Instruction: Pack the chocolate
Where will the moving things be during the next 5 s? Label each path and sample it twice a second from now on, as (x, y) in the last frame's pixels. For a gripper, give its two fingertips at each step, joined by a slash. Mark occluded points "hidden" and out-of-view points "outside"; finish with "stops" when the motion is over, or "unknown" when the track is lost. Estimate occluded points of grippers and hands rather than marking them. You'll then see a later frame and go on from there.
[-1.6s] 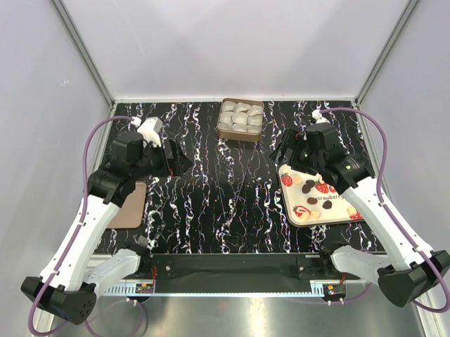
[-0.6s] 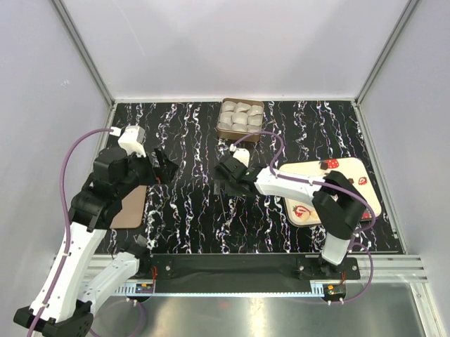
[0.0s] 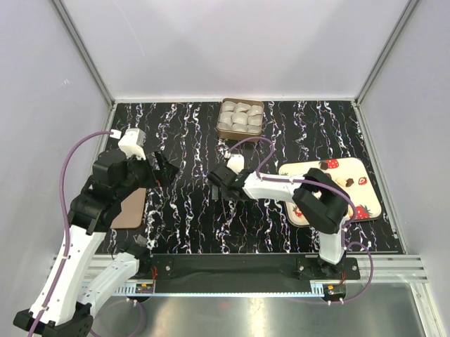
metal tongs: (231, 192) (234, 191) (236, 189) (241, 188) (255, 183) (290, 183) (297, 191) (297, 193) stops
robot's left gripper: (153, 167)/(177, 168) (155, 168)/(179, 169) (157, 170)/(181, 170) (158, 171)/(182, 170) (161, 172)/(184, 171) (165, 175)/(187, 174) (167, 175)/(189, 174) stops
robot's right gripper: (220, 194)/(242, 194) (221, 191)/(242, 191) (230, 194)/(246, 192) (234, 188)/(249, 185) (237, 186)/(249, 184) (286, 177)/(298, 179) (293, 192)/(304, 194) stops

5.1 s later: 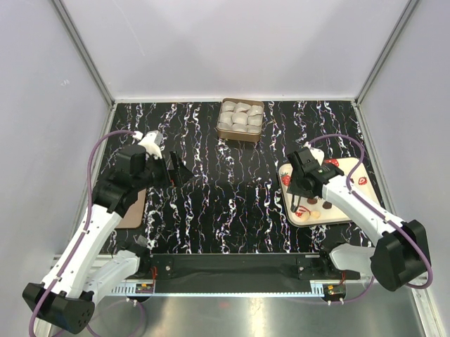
metal tongs: (296, 195) (292, 170) (278, 145) (259, 134) (258, 141) (259, 142) (260, 140) (281, 151) (304, 169) (308, 191) (307, 194)
round white chocolate: hidden hidden (274, 127) (252, 120) (252, 129) stops
robot's right gripper: (292, 191)/(301, 194) (296, 183)/(303, 185) (270, 139)/(277, 141) (256, 135)/(262, 136) (258, 144)/(264, 144) (257, 143)/(265, 143) (257, 142)/(266, 143) (271, 134)/(281, 135) (299, 177)/(309, 180) (301, 196)/(312, 201) (299, 198)/(308, 202)

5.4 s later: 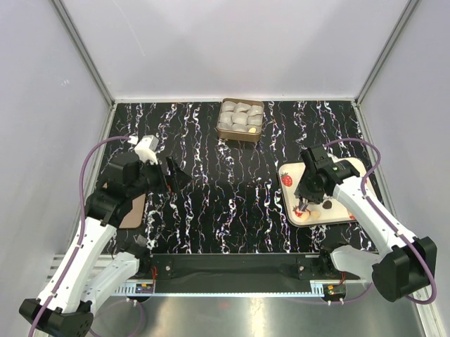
metal tongs: (307, 195) (299, 171) (266, 131) (250, 127) (247, 129) (247, 130) (248, 130) (274, 143) (293, 171) (306, 192) (305, 195)
robot's right gripper: (298, 196)/(306, 200) (293, 173)/(300, 176) (264, 129)/(271, 131) (245, 129)/(252, 129) (245, 135)/(252, 134) (245, 135)/(253, 135) (244, 135)/(253, 135) (264, 137)/(274, 138) (294, 194)/(305, 197) (299, 196)/(311, 200) (298, 196)/(309, 200)

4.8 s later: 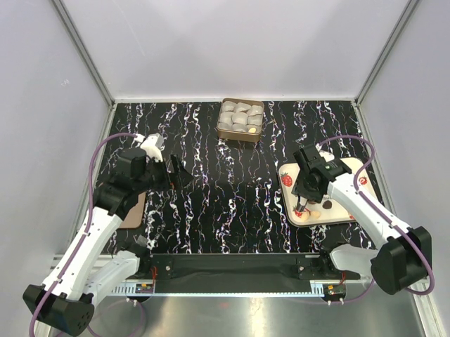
metal tongs: (305, 193) (304, 198) (303, 190) (302, 180) (284, 161) (239, 127) (234, 129) (234, 130) (234, 135) (234, 129) (255, 134)
round dark chocolate: hidden hidden hidden hidden hidden (231, 114) (227, 117) (226, 120) (226, 125) stops
robot's right gripper: (298, 195)/(309, 199) (298, 198)/(308, 202) (298, 197)/(307, 200) (299, 192)/(307, 195) (283, 153)/(290, 155) (236, 128)/(242, 129) (233, 132)/(239, 132) (232, 134)/(239, 134) (231, 138)/(240, 138) (231, 135)/(240, 134) (253, 138)/(263, 138)

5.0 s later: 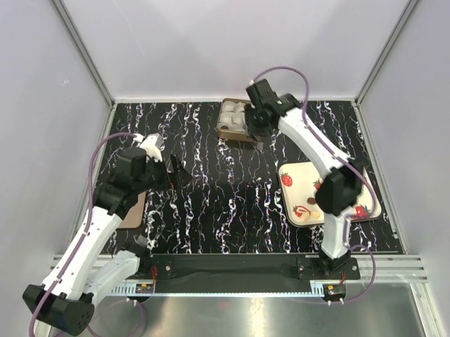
metal tongs: (252, 133) (300, 162) (318, 183) (317, 188) (317, 190) (318, 186) (304, 169) (266, 130) (256, 127) stops
round white chocolate: (323, 179) hidden hidden hidden hidden hidden hidden (255, 111) (252, 116) hidden hidden
robot's right gripper: (249, 136)/(259, 136) (306, 173)/(317, 176) (310, 190)/(320, 195) (310, 191)/(320, 196) (310, 190)/(320, 195) (312, 189)/(319, 192) (310, 162)/(317, 166) (265, 125)/(271, 127) (257, 129)/(263, 130) stops

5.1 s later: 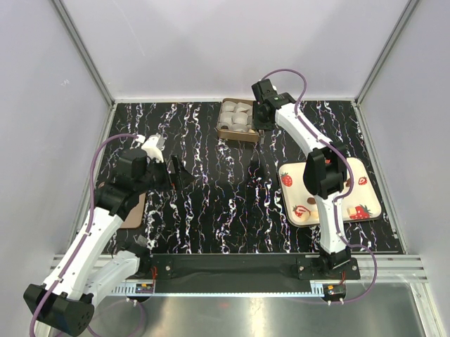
metal tongs: (257, 130) (257, 122) (280, 128) (318, 159) (324, 170) (324, 173) (324, 174) (324, 169) (282, 137) (255, 126) (247, 128)
square dark chocolate: hidden hidden (323, 166) (323, 166) hidden hidden hidden hidden (255, 113) (250, 114) (241, 117)
robot's right gripper: (256, 130)/(263, 130) (256, 124)/(265, 124) (279, 130)/(289, 131) (314, 171)/(324, 175) (319, 173)/(329, 177) (319, 174)/(329, 179) (319, 176)/(326, 180) (319, 171)/(325, 174) (274, 133)/(281, 135) (247, 124)/(253, 124) (245, 129)/(251, 129)

